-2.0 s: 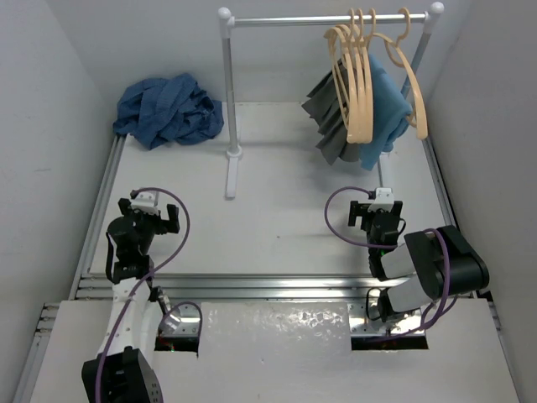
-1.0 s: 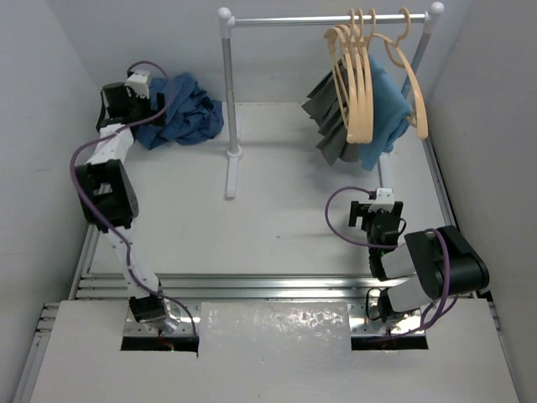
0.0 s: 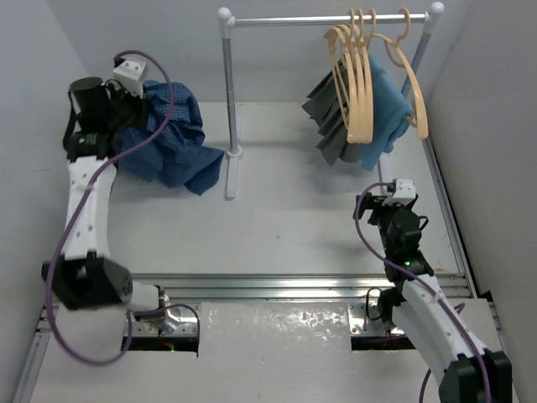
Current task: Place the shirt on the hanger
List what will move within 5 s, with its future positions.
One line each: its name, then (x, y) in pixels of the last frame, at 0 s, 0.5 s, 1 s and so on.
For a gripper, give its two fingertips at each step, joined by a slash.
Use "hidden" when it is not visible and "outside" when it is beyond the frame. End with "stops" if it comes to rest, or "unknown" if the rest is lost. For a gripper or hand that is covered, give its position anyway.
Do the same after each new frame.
dark blue checked shirt: (169, 140) (187, 172) (202, 198) (210, 204) (217, 211) (222, 217) (218, 231) stops
robot's left gripper: (152, 106)/(152, 106) (172, 132)/(173, 133) (188, 163)/(188, 163) (190, 160)/(190, 161) (174, 150)/(196, 164) (182, 144)/(203, 164) (216, 165)/(229, 191) (225, 173)/(229, 178) (230, 180)/(231, 181) (227, 168)/(227, 168) (227, 165)/(227, 165)
robot's right gripper: (358, 195)/(387, 196) (325, 202)/(341, 191) (260, 217)/(272, 200) (229, 212)/(235, 207) (264, 192)/(264, 192) (238, 152)/(238, 152) (236, 175)/(236, 175) (231, 185)/(231, 185) (229, 189)/(229, 188) (243, 214)/(256, 202) (224, 219)/(239, 209)

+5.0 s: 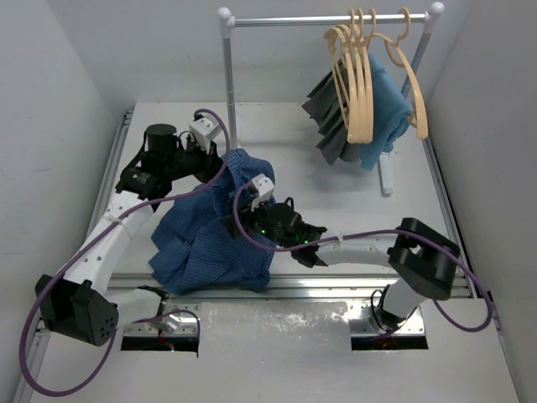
dark blue checked shirt: (218, 228) (220, 224) (217, 205) (218, 229) (219, 227) (219, 225) (219, 221) stops
robot's left gripper: (227, 166)/(227, 166) (205, 175)/(205, 175) (187, 169)/(203, 189) (225, 194)/(240, 217) (217, 184)/(234, 198) (215, 179)/(216, 179) (211, 168)/(211, 168) stops
robot's right gripper: (222, 218)/(237, 208) (260, 190)/(260, 190) (229, 126)/(229, 126) (242, 177)/(242, 177) (239, 166)/(239, 166) (261, 176)/(261, 176) (267, 151)/(285, 137) (333, 57)/(354, 51) (337, 71)/(354, 68) (339, 78)/(355, 75) (340, 83)/(343, 82)

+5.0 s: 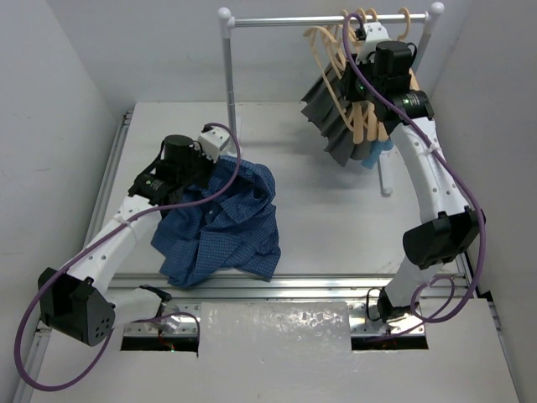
dark blue checked shirt: (219, 221) (219, 221) (219, 219) (219, 218) (219, 216) (219, 216) (218, 215) (209, 210) (209, 215) (206, 222) (207, 222)
beige clothes hanger: (339, 76) (338, 75) (328, 113) (318, 152) (313, 189) (287, 194) (277, 179) (263, 174) (253, 182) (251, 204) (251, 197)
robot's left gripper: (213, 169)/(213, 169) (213, 169)/(213, 169) (213, 169)/(213, 169) (219, 167)/(219, 167) (217, 156)/(217, 156) (219, 156)/(219, 156) (217, 159)/(217, 159) (220, 144)/(220, 144) (226, 148)/(235, 161) (199, 138)/(224, 157) (171, 193)/(188, 213)
robot's right gripper: (340, 83)/(343, 82) (339, 82)/(342, 81) (326, 87)/(329, 86) (318, 162)/(320, 160) (327, 201)/(328, 199) (301, 207)/(303, 205) (284, 187)/(286, 184) (272, 187)/(273, 184) (263, 194)/(264, 191) (264, 217)/(264, 215) (264, 208)/(264, 207)

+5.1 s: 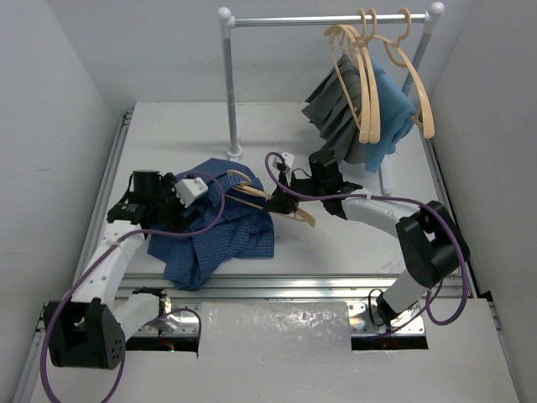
dark blue checked shirt: (207, 222) (206, 216) (204, 209) (204, 203) (206, 210) (206, 209) (206, 208) (206, 209) (206, 213) stops
beige clothes hanger: (251, 196) (250, 188) (250, 178) (254, 165) (250, 174) (246, 175) (243, 175) (237, 170) (231, 166) (230, 172) (227, 175)
robot's left gripper: (172, 201)/(188, 223) (171, 182)/(171, 182) (169, 138)/(169, 138) (150, 109)/(174, 132) (195, 134)/(214, 152) (183, 145)/(207, 159) (199, 154)/(209, 158) (213, 159)/(213, 159) (222, 171)/(222, 171) (190, 155)/(206, 178) (165, 139)/(181, 164)
robot's right gripper: (263, 208)/(264, 206) (264, 208)/(265, 206) (262, 196)/(262, 193) (267, 186)/(268, 184) (259, 192)/(260, 191) (257, 193)/(258, 192) (255, 193)/(256, 191) (250, 189)/(251, 187) (238, 178)/(239, 176) (238, 186)/(239, 185) (239, 190)/(240, 188)

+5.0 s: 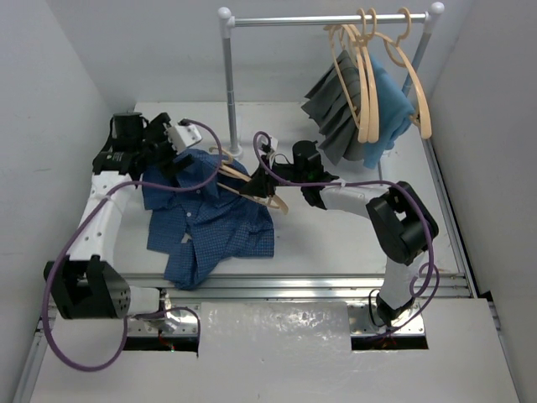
beige clothes hanger: (227, 175) (230, 176) (229, 174) (230, 176) (233, 183) (228, 164) (223, 147) (221, 145) (219, 145) (214, 148) (215, 171)
robot's left gripper: (169, 138)/(184, 163) (192, 157)/(194, 174) (172, 156)/(175, 179) (192, 162)/(193, 171) (218, 180)/(218, 183) (215, 170)/(215, 172) (205, 159)/(206, 161) (204, 158)/(206, 160) (205, 158)/(207, 159) (193, 160)/(195, 162) (193, 178)/(194, 180)
robot's right gripper: (240, 191)/(240, 189) (241, 192)/(242, 190) (241, 189)/(241, 187) (243, 192)/(243, 190) (247, 192)/(248, 190) (241, 166)/(249, 146) (264, 139)/(270, 135) (227, 182)/(232, 181) (219, 185)/(225, 186) (244, 182)/(244, 182) (269, 175)/(269, 175)

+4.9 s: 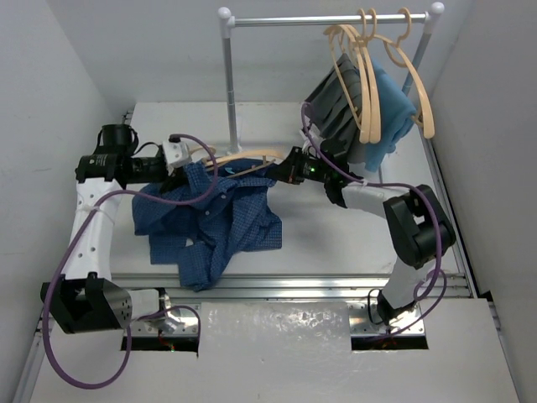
dark blue checked shirt: (208, 218) (207, 218) (206, 221) (207, 219) (212, 217) (214, 218) (213, 220) (215, 222) (218, 222) (220, 223) (232, 223)
beige clothes hanger: (215, 170) (212, 174) (209, 181) (210, 181) (215, 179) (218, 175) (219, 182) (222, 183) (226, 183) (232, 186) (255, 189)
robot's left gripper: (194, 177)/(194, 179) (190, 181)/(190, 184) (190, 185)/(191, 188) (189, 186)/(190, 188) (202, 183)/(202, 185) (206, 177)/(207, 179) (212, 186)/(212, 188) (214, 186)/(214, 188) (215, 183)/(216, 185) (219, 186)/(219, 188) (201, 171)/(202, 180)
robot's right gripper: (268, 174)/(268, 174) (276, 170)/(276, 170) (282, 174)/(282, 174) (273, 169)/(273, 169) (256, 170)/(256, 170) (256, 199)/(265, 185) (250, 181)/(252, 174) (242, 171)/(244, 164) (240, 180)/(241, 172) (235, 185)/(235, 182) (260, 187)/(261, 185)

